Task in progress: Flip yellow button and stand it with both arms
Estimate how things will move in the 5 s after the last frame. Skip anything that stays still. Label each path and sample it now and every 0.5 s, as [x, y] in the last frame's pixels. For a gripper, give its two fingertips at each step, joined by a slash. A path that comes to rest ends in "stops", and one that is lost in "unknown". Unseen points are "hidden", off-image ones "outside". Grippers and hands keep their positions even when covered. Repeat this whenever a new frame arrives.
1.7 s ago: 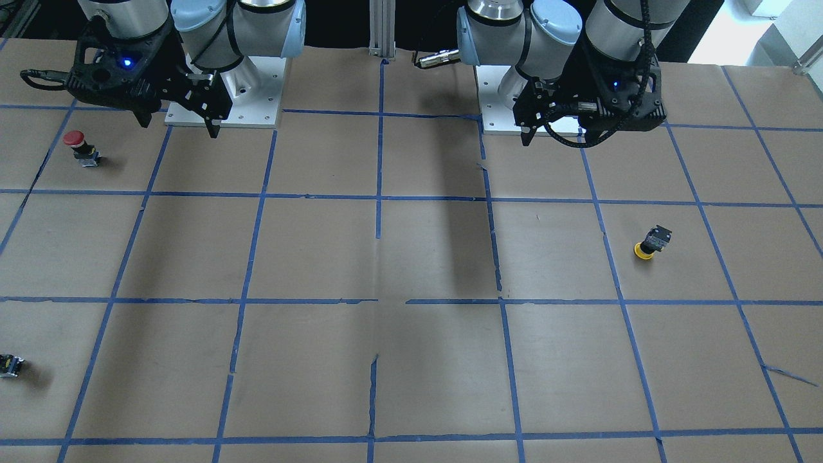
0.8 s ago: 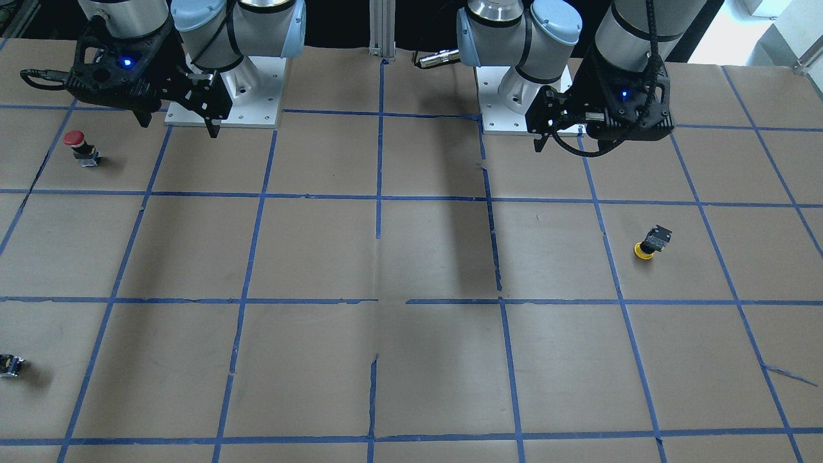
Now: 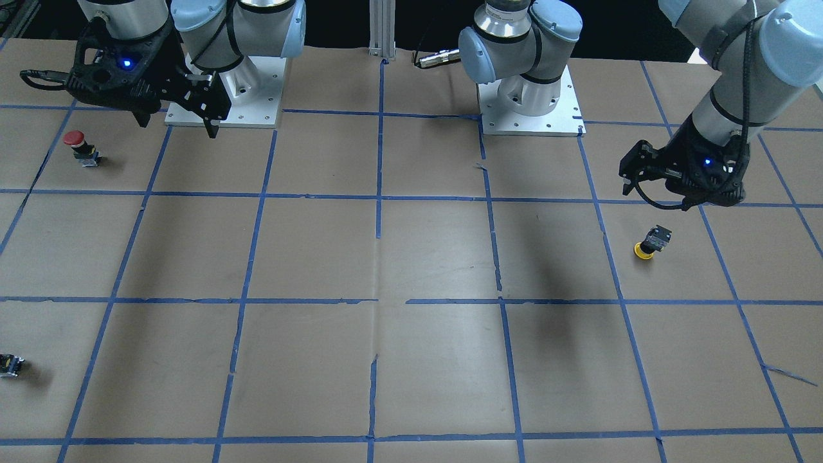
yellow push button: [652, 242] [652, 242] [652, 242] [652, 242] [652, 242] [652, 241] [653, 241] [654, 240] [637, 230] [596, 210] [519, 195]
robot's left gripper: [679, 205]/[626, 191] [697, 237]/[649, 220] [688, 248]/[646, 230] [674, 248]/[635, 228] [670, 247]/[633, 229] [669, 246]/[634, 229] [667, 246]/[636, 231] [662, 244]/[641, 234] [667, 237]/[649, 229] [616, 211]/[600, 201] [533, 197]/[519, 186]
robot's right gripper: [212, 134]/[149, 124] [212, 134]/[150, 124] [212, 133]/[149, 123] [209, 133]/[146, 123] [208, 132]/[145, 121] [208, 131]/[145, 120] [209, 132]/[146, 122] [210, 133]/[147, 122] [208, 131]/[145, 120] [234, 127]/[176, 118] [274, 124]/[239, 105]

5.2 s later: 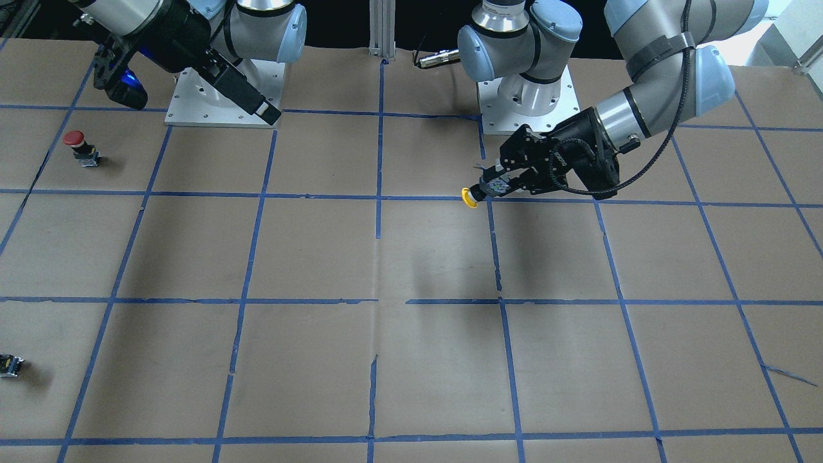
yellow push button: [485, 190] [417, 159] [387, 133] [367, 110] [361, 97] [359, 90] [358, 86] stops
robot's left gripper: [499, 191]/[487, 179] [426, 162]/[419, 145] [388, 128]/[383, 109] [378, 115]/[373, 96] [372, 103]/[368, 82] [369, 89]/[367, 67] stops
robot's right gripper: [275, 119]/[249, 94] [285, 104]/[272, 73] [310, 106]/[308, 71] [303, 119]/[307, 78] [308, 118]/[314, 74] [321, 111]/[327, 67] [326, 101]/[332, 55] [326, 97]/[335, 51] [336, 95]/[343, 49] [339, 92]/[345, 49] [348, 82]/[350, 62]

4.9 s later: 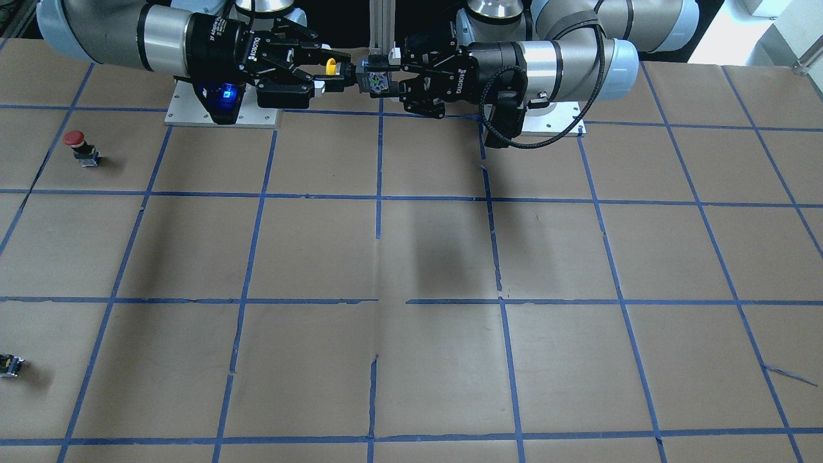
yellow push button: [358, 81] [342, 87] [327, 94] [311, 100] [259, 111] [204, 124] [154, 135] [107, 157] [75, 187] [49, 220] [29, 248]
robot's left gripper: [368, 88]/[367, 66] [369, 90]/[368, 65] [380, 102]/[378, 55] [423, 149]/[408, 114] [501, 195]/[464, 185] [577, 177]/[525, 186] [593, 163]/[537, 171] [594, 168]/[538, 170] [617, 169]/[559, 170] [621, 176]/[562, 177] [621, 177]/[562, 178]
robot's right gripper: [348, 83]/[351, 61] [346, 82]/[349, 61] [343, 84]/[346, 63] [306, 102]/[306, 84] [260, 121]/[253, 110] [204, 124]/[186, 121] [166, 130]/[142, 135] [119, 150]/[94, 161] [63, 178]/[40, 193] [32, 218]/[11, 235] [35, 239]/[17, 257]

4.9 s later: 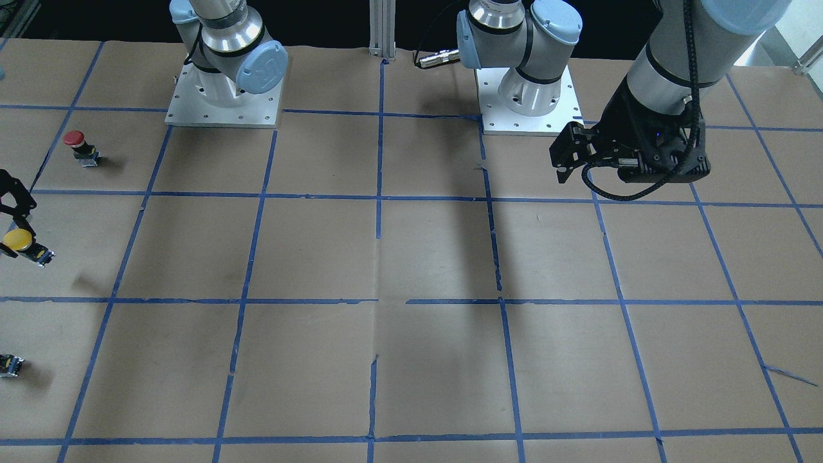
yellow push button: [28, 247] [34, 253] [40, 258] stops
robot's right gripper: [33, 237]/[15, 254] [37, 246]/[20, 263] [41, 249]/[26, 266] [45, 250]/[30, 269] [43, 240]/[15, 273] [34, 220]/outside [54, 176]/outside [134, 132]/[77, 132] [169, 98]/[111, 92] [195, 102]/[136, 95] [240, 109]/[182, 102]

